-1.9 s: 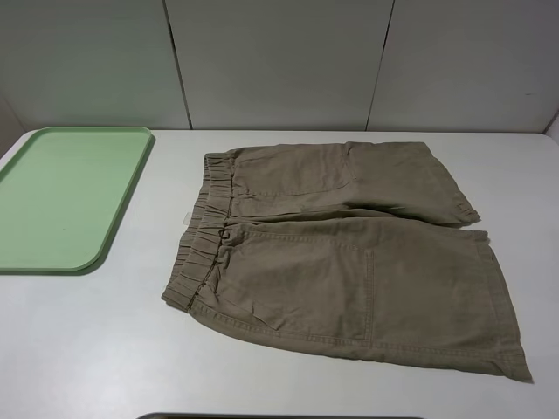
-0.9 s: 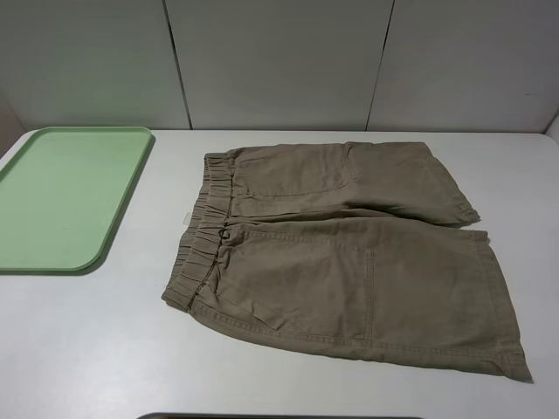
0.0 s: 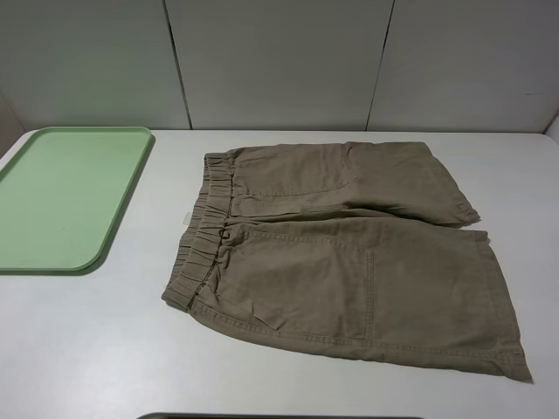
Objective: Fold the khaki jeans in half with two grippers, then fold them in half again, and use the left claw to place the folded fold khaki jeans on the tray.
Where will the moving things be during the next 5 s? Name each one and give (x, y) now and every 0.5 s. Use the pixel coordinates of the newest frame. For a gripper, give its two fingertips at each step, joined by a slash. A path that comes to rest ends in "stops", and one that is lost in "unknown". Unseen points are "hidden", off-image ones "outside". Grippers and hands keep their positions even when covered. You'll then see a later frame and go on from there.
left gripper: outside outside outside (32, 220)/(3, 238) (80, 250)/(32, 267) (126, 262)/(82, 285) (148, 268)/(110, 302) (169, 273)/(138, 319) (177, 272)/(148, 318) (180, 273)/(154, 317) (184, 275)/(161, 317)
right gripper: outside outside outside (503, 231)/(528, 258) (509, 306)/(550, 348) (508, 343)/(546, 391) (491, 344)/(525, 396) (474, 345)/(504, 401) (478, 333)/(501, 384) (469, 333)/(488, 383) (468, 335)/(486, 384)

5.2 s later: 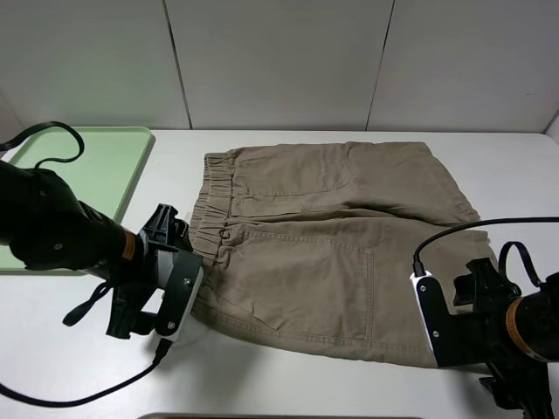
khaki jeans: (348, 254) (346, 254) (345, 253) (344, 253) (332, 253) (322, 247) (318, 226) (311, 204) (304, 185) (302, 181) (295, 179)
left gripper: (185, 276)/(163, 317) (184, 281)/(168, 311) (183, 286)/(173, 304) (182, 291)/(178, 298) (188, 293)/(185, 299) (201, 288)/(199, 294) (195, 246)/(194, 253) (168, 204)/(167, 210) (147, 169)/(145, 175) (153, 165)/(151, 171) (153, 156)/(152, 162)
right gripper: (467, 336)/(485, 384) (469, 340)/(482, 374) (471, 343)/(479, 364) (472, 346)/(476, 354) (470, 317)/(474, 324) (470, 269)/(473, 276) (451, 228)/(454, 235) (431, 194)/(434, 201) (409, 159)/(413, 166) (397, 134)/(401, 141) (390, 129)/(394, 136)

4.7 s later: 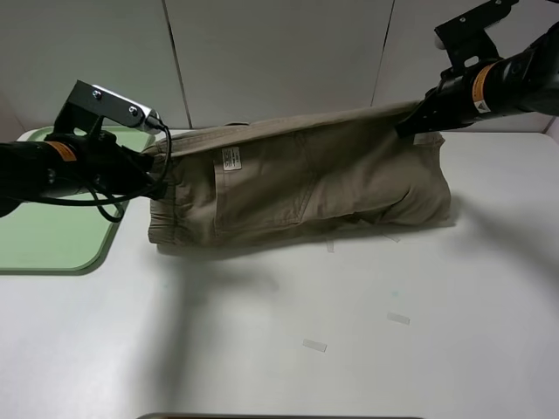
khaki jeans: (301, 178) (291, 179) (291, 189) stops
left gripper: (156, 160)/(155, 166) (150, 153)/(149, 160) (146, 136)/(138, 162) (132, 100)/(117, 139) (90, 24)/(66, 75) outside outside outside outside outside outside
right gripper: (396, 127)/(400, 134) (385, 129)/(390, 136) (385, 110)/(398, 123) (400, 78)/(416, 94) (426, 15)/(445, 31) outside outside outside outside outside outside

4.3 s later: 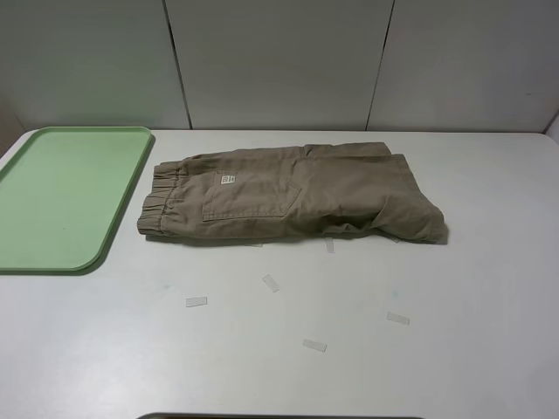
right gripper: outside outside outside outside outside outside (409, 73)/(433, 77) (397, 102)/(428, 105) (388, 129)/(428, 131) (379, 155)/(427, 157) (375, 172)/(420, 172)

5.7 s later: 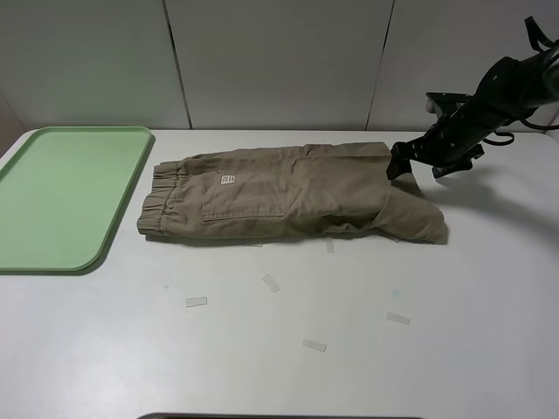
khaki jeans: (292, 193) (292, 193) (292, 193) (291, 193) (276, 195) (311, 205) (363, 219) (399, 223) (377, 211) (349, 211) (322, 213)
right gripper: (390, 179)/(435, 176) (388, 181)/(433, 179) (385, 185)/(430, 182) (370, 185)/(416, 181) (357, 186)/(373, 188) (397, 198)/(403, 202) (452, 214)/(459, 216) (486, 211)/(493, 213) (425, 168)/(431, 171) (352, 157)/(358, 160) (311, 158)/(318, 160)

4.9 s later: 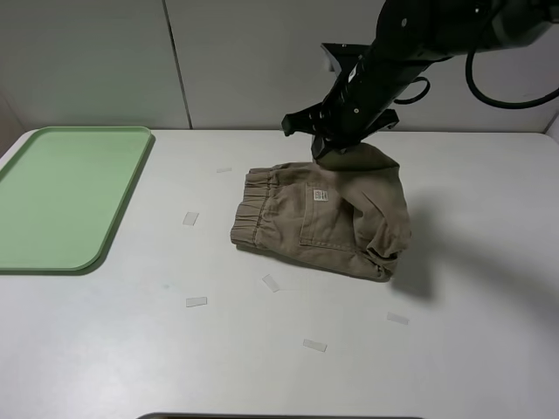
khaki jeans: (324, 213) (314, 213) (314, 212) (311, 205) (306, 212) stops
right gripper: (315, 158)/(321, 160) (291, 161)/(297, 162) (245, 155)/(307, 146) (220, 146)/(274, 142) (221, 145)/(272, 141) (297, 137)/(331, 136) (372, 129)/(390, 132) (506, 131)/(533, 138) (549, 123)/(557, 127) outside outside

